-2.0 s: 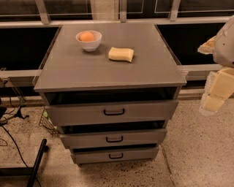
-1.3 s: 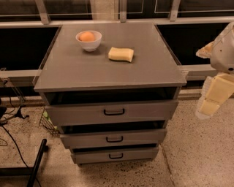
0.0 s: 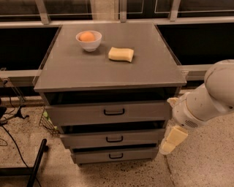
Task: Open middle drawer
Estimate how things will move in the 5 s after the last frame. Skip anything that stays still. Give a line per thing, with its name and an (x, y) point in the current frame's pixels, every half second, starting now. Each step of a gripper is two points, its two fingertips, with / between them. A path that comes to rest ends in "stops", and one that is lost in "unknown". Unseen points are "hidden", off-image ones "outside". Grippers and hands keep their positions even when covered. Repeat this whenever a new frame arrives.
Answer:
robot gripper: (168, 100)/(163, 153) (166, 110)/(160, 160) (163, 119)/(158, 168) (159, 128)/(153, 175) (156, 129)/(150, 176) (155, 129)/(148, 175) (152, 129)/(143, 171) (147, 127)/(139, 167) (144, 125)/(136, 162) (141, 122)/(133, 158) (139, 122)/(132, 156)

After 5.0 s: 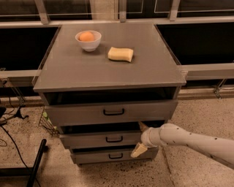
gray drawer with black handle: (114, 136) (114, 136) (114, 136) (114, 136) (114, 137) (114, 137) (114, 138) (114, 139) (114, 140) stops
robot gripper: (139, 122)/(132, 156) (139, 121)/(132, 154) (138, 121)/(132, 152) (137, 122)/(131, 149) (134, 126)/(131, 144) (132, 129)/(131, 142) (132, 130)/(131, 142) (133, 133)/(131, 145) (133, 134)/(132, 146) (133, 135)/(132, 147) (133, 136)/(132, 148)

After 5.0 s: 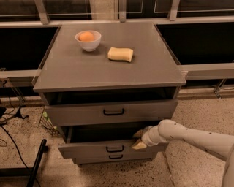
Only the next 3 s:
gray drawer with black handle: (114, 141) (114, 142) (114, 142) (114, 143) (114, 146) (115, 148) (115, 150)
robot gripper: (133, 136)/(132, 148) (135, 138)/(133, 149) (135, 139)/(134, 149) (135, 140)/(134, 151) (136, 144)/(135, 154) (136, 148)/(136, 158) (137, 151)/(137, 161)

